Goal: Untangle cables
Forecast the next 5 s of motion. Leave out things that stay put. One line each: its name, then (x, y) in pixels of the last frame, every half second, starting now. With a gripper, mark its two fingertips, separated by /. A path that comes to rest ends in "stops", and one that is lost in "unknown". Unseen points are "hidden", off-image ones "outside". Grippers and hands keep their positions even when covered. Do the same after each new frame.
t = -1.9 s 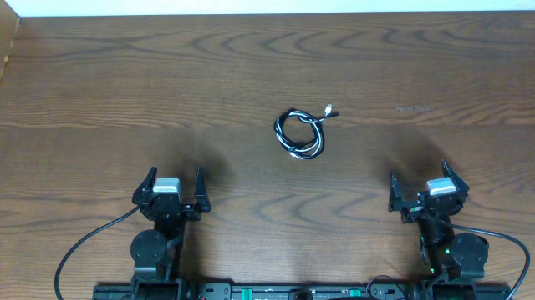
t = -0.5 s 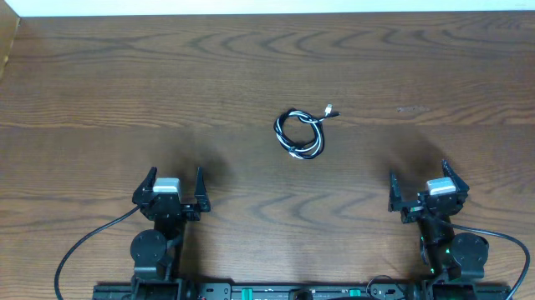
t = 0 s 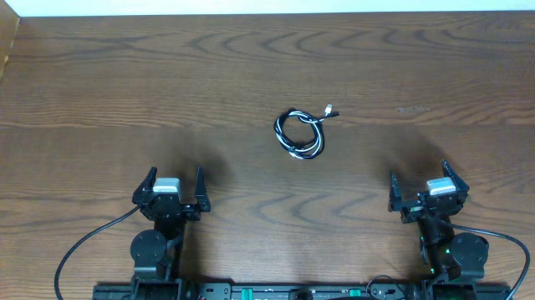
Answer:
robot's left gripper: (157, 169)/(200, 170) (157, 169)/(200, 170) (157, 169)/(200, 170) (157, 169)/(200, 170) (157, 169)/(200, 170) (168, 164)/(210, 170) (182, 120)/(222, 128) (223, 94)/(258, 104) (238, 73)/(265, 79) (263, 115)/(284, 117) (281, 125)/(292, 127)
robot's right gripper: (391, 171)/(439, 162) (391, 171)/(439, 162) (391, 171)/(439, 162) (391, 171)/(439, 162) (391, 171)/(439, 162) (391, 171)/(438, 162) (375, 179)/(418, 161) (371, 143)/(409, 128) (366, 106)/(399, 99) (368, 106)/(404, 100) (370, 108)/(402, 105)

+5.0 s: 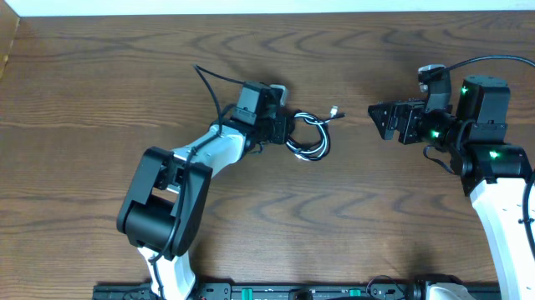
black cable: (308, 135) (318, 143) (322, 130) (320, 114) (310, 111) (305, 108) (310, 111) (319, 118) (327, 126) (324, 127) (321, 124)
white cable: (308, 135) (319, 143) (322, 130) (319, 114) (309, 111) (304, 108) (310, 111) (319, 119) (326, 126) (323, 127) (319, 124)
robot's left gripper: (281, 125)/(292, 127) (295, 133)/(303, 135) (297, 106)/(298, 106) (296, 105)/(298, 105) (289, 105)/(291, 104) (280, 104)/(281, 103) (287, 108)/(289, 107) (298, 115)/(300, 114) (308, 115)/(309, 114) (304, 119)/(306, 119) (301, 116)/(303, 116)
robot's right gripper: (370, 108)/(402, 105) (369, 108)/(401, 107) (353, 105)/(372, 104) (335, 105)/(349, 107) (331, 109)/(340, 111) (315, 123)/(315, 123) (307, 132)/(307, 132) (317, 120)/(317, 120) (319, 123)/(319, 123) (333, 113)/(334, 113) (324, 130)/(324, 130)

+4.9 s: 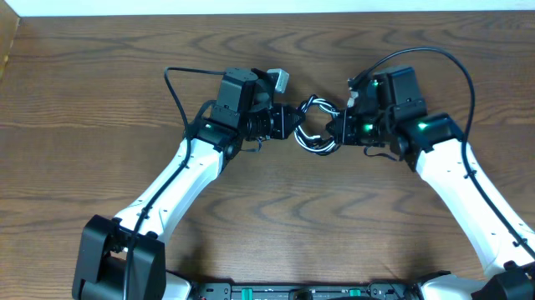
black cable: (321, 124) (319, 123) (316, 120) (310, 112) (312, 116) (312, 121) (308, 130) (308, 135) (300, 136) (280, 142) (276, 143)
white cable: (319, 124) (317, 123) (314, 120) (309, 112) (311, 116) (311, 121) (307, 130) (305, 133) (298, 133) (280, 140) (277, 141)
robot's left gripper: (302, 117)/(303, 117) (302, 114)/(304, 114) (307, 106)/(308, 106) (296, 100)/(297, 100) (300, 104)/(301, 103) (300, 108)/(301, 107) (293, 106)/(298, 103) (286, 119)/(296, 113) (282, 129)/(293, 124) (246, 115)/(255, 109) (248, 120)/(258, 116)
robot's right gripper: (326, 128)/(326, 128) (317, 139)/(317, 139) (321, 128)/(321, 128) (323, 114)/(336, 114) (298, 139)/(313, 122) (301, 136)/(301, 136) (300, 128)/(300, 128) (308, 126)/(308, 126) (314, 126)/(315, 126) (295, 126)/(301, 124) (300, 130)/(307, 129)

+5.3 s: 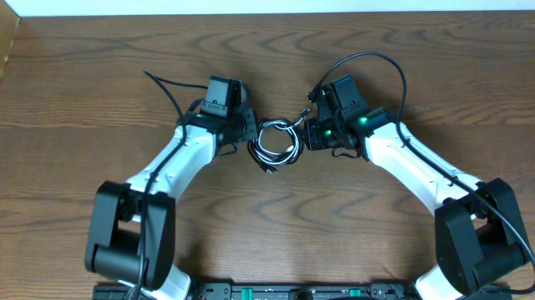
black cable: (276, 143) (281, 146) (293, 153) (295, 154) (296, 154) (301, 152) (315, 141) (327, 128) (346, 137) stops
white cable: (277, 141) (281, 144) (295, 151) (298, 152) (298, 152) (303, 149) (315, 138) (327, 127) (345, 137) stops
robot's left gripper: (246, 127)/(258, 125) (263, 129)/(268, 130) (280, 133)/(281, 134) (287, 125)/(289, 125) (274, 130)/(292, 134) (289, 135)/(290, 136) (295, 121)/(297, 121) (314, 110)/(315, 110) (287, 89)/(287, 89) (297, 114)/(305, 113) (311, 131)/(323, 129)
robot's right gripper: (301, 136)/(309, 135) (302, 139)/(310, 138) (299, 139)/(307, 138) (310, 143)/(319, 143) (331, 137)/(342, 138) (332, 140)/(343, 141) (320, 133)/(333, 133) (331, 135)/(342, 136) (362, 143)/(373, 145) (356, 142)/(370, 144) (355, 143)/(368, 145)

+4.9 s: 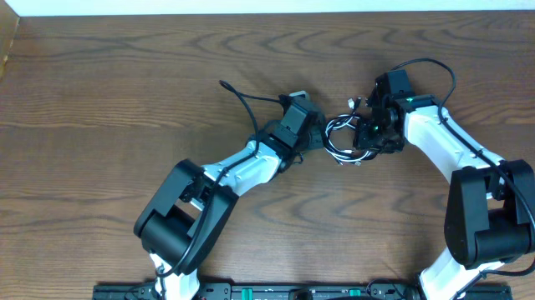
black cable: (348, 137) (348, 137) (348, 140) (334, 146) (327, 150) (322, 154) (323, 153) (323, 150) (320, 144) (321, 141) (313, 133)
white cable: (347, 137) (347, 137) (346, 139) (331, 145) (324, 149) (320, 151) (322, 151) (322, 148) (319, 143) (320, 141) (315, 131)
robot's left gripper: (309, 131)/(321, 129) (313, 139)/(322, 137) (320, 141)/(323, 141) (295, 140)/(296, 141) (295, 146)/(297, 146) (295, 148)/(297, 148) (297, 152)/(298, 152) (295, 151)/(297, 151) (296, 149)/(297, 149) (295, 141)/(296, 141) (297, 120)/(298, 119)
robot's right gripper: (355, 143)/(368, 145) (354, 144)/(368, 146) (352, 145)/(367, 147) (351, 143)/(367, 145) (334, 133)/(350, 134) (331, 144)/(341, 144) (324, 149)/(339, 150) (321, 156)/(333, 158) (341, 121)/(341, 121) (345, 109)/(351, 110) (322, 120)/(328, 121)

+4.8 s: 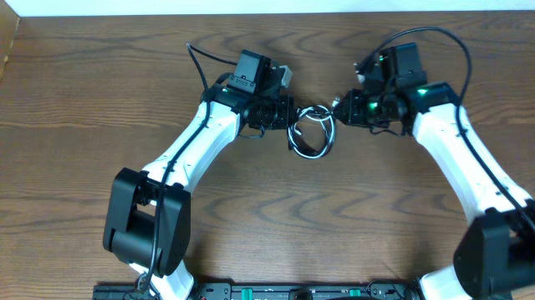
black cable: (312, 133) (315, 133) (319, 118) (320, 107) (320, 97) (333, 131) (317, 140) (306, 144) (304, 143) (300, 126) (307, 103)
white cable: (313, 130) (318, 132) (319, 114) (320, 103) (321, 92) (330, 129) (317, 135) (308, 139) (306, 138) (305, 118) (312, 93)
robot's left gripper: (295, 118)/(297, 118) (310, 117)/(311, 117) (328, 97)/(328, 96) (319, 87)/(319, 87) (324, 66)/(325, 65) (270, 24)/(270, 23) (282, 89)/(283, 88) (269, 123)/(291, 125) (287, 132)/(297, 135) (297, 124)/(298, 125) (315, 100)/(316, 100)
robot's right gripper: (333, 113)/(338, 114) (318, 117)/(326, 119) (321, 128)/(333, 131) (340, 97)/(353, 100) (313, 108)/(324, 112) (337, 138)/(351, 143) (341, 130)/(359, 134) (342, 127)/(362, 130) (342, 129)/(362, 131) (329, 130)/(350, 131) (316, 121)/(334, 123)

